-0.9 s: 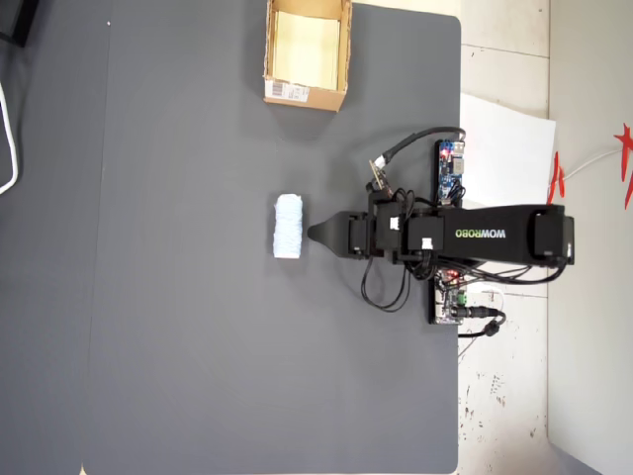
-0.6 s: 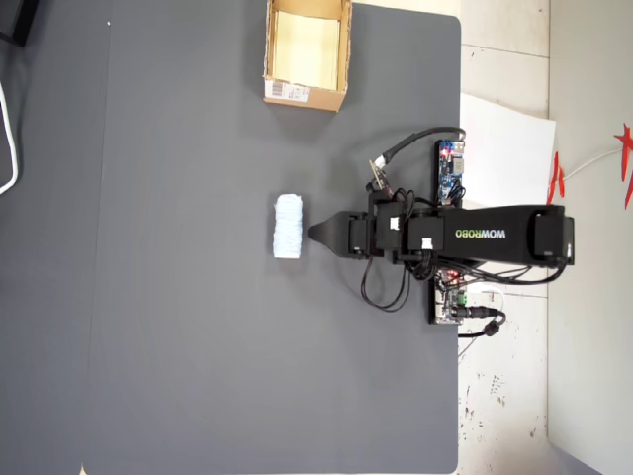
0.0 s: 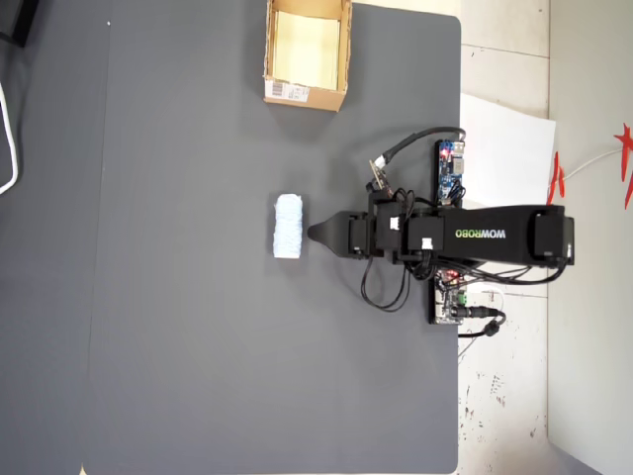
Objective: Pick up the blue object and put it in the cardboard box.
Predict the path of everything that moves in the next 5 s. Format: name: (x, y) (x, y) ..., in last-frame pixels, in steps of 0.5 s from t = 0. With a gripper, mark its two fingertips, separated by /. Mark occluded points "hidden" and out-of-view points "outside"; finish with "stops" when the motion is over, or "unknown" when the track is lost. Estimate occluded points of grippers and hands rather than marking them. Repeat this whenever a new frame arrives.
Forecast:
light blue twine spool: (288, 227) (288, 227) (288, 227) (288, 227) (288, 227) (292, 198) (298, 155) (304, 113) (303, 83) (303, 53) (304, 53)
gripper: (313, 232)/(304, 226) (311, 229)/(302, 223) (307, 227)/(294, 221) (293, 228)/(275, 223) (276, 228)/(258, 223) (265, 222)/(254, 218) (278, 195)/(274, 190) (291, 98)/(292, 90) (307, 24)/(304, 11) (311, 19)/outside (288, 72)/(286, 56)

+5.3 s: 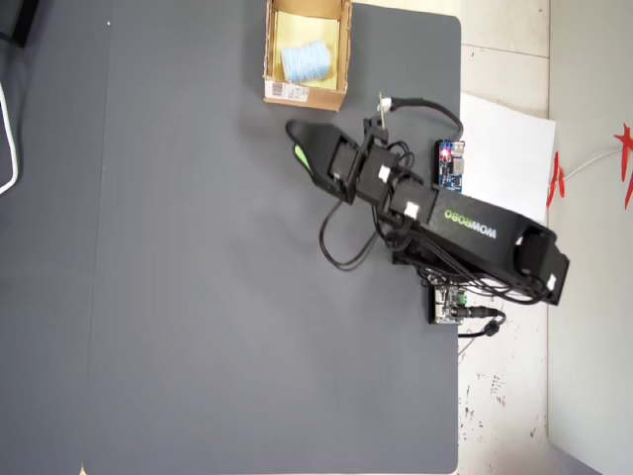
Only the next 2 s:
gripper: (280, 131)/(282, 118) (294, 202)/(292, 195) (304, 218)/(299, 210) (312, 226)/(304, 218) (312, 226)/(304, 218)

